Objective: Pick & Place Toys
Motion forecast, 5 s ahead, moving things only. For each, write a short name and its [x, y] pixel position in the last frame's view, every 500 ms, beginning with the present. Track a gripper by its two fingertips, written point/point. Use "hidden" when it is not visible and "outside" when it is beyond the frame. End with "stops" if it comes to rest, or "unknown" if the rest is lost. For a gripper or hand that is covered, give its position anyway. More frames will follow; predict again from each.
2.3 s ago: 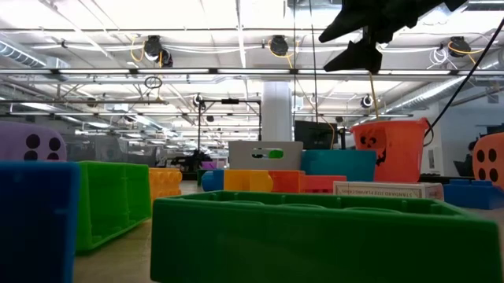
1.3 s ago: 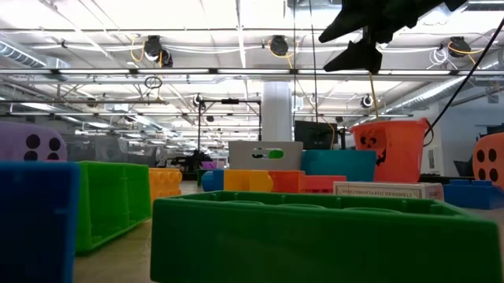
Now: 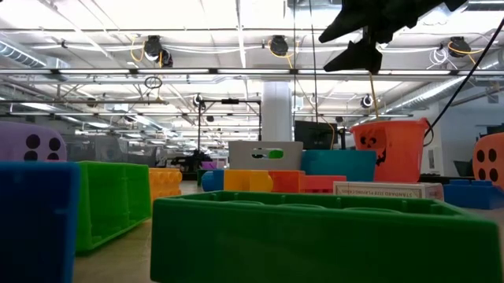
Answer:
robot's right gripper: [318, 41]/[324, 69] outside/[293, 4] outside outside outside outside/[420, 1] outside/[480, 83] outside outside/[497, 112] outside outside

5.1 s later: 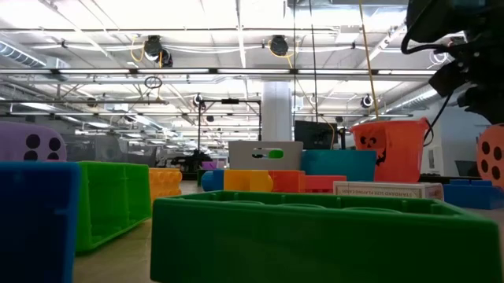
orange foam die: [502, 159] [500, 159] [501, 158] [501, 157] [502, 155] [502, 153] [502, 150] [502, 150] [502, 150] [480, 125] [407, 94]
robot's right gripper: outside outside outside/[502, 148] outside outside outside outside outside outside outside/[491, 108] [404, 56]/[398, 68]

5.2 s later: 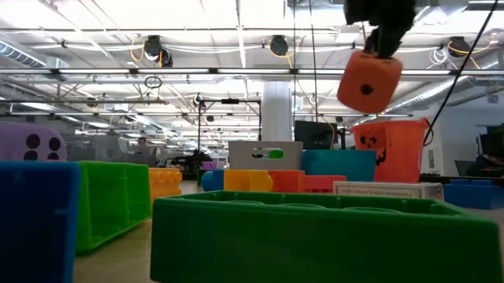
orange foam die: [369, 83] [346, 101] [322, 120] [313, 131] [317, 140] [318, 149] [316, 151] [316, 151] [316, 154] [317, 161] [317, 162]
robot's right gripper: [378, 62]/[374, 71] [338, 100]/[335, 101] [320, 114]/[318, 111] [321, 121]/[319, 117] [324, 132]/[322, 128] [325, 140]/[323, 135] [320, 142]/[318, 137] [320, 142]/[318, 137] stops

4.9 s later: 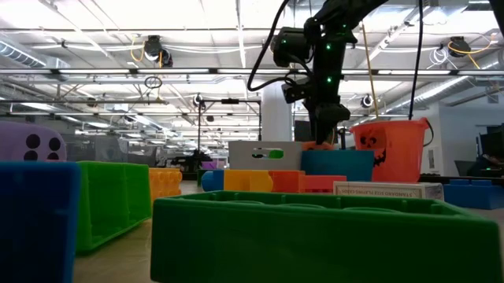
robot's left gripper: outside outside outside outside outside outside outside outside outside [156, 21]/[151, 1] [189, 90]/[182, 86]
robot's right gripper: [319, 143]/[315, 135] [320, 139]/[314, 131] [325, 117]/[321, 117] [335, 121]/[330, 124] [327, 140]/[322, 141] [323, 150]/[320, 149] [320, 150]/[317, 147] [296, 88]/[297, 94] [249, 10]/[250, 26] outside/[247, 5] [271, 41]/[274, 50]

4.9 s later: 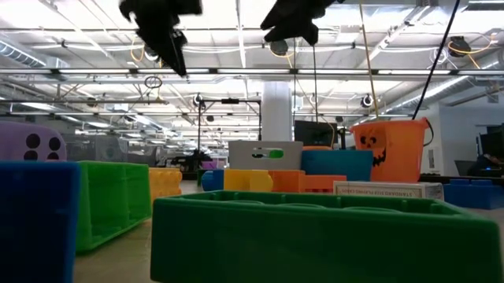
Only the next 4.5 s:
robot's left gripper: [185, 77]/[179, 71] [206, 127]/[201, 126] [213, 150]/[206, 152] [215, 153]/[207, 154] [214, 160]/[206, 160] [213, 168]/[204, 169] [215, 171]/[206, 173] [213, 178]/[204, 180] stops
robot's right gripper: [262, 32]/[265, 42] [298, 34]/[300, 42] [318, 49]/[320, 57] [324, 58]/[327, 66] stops

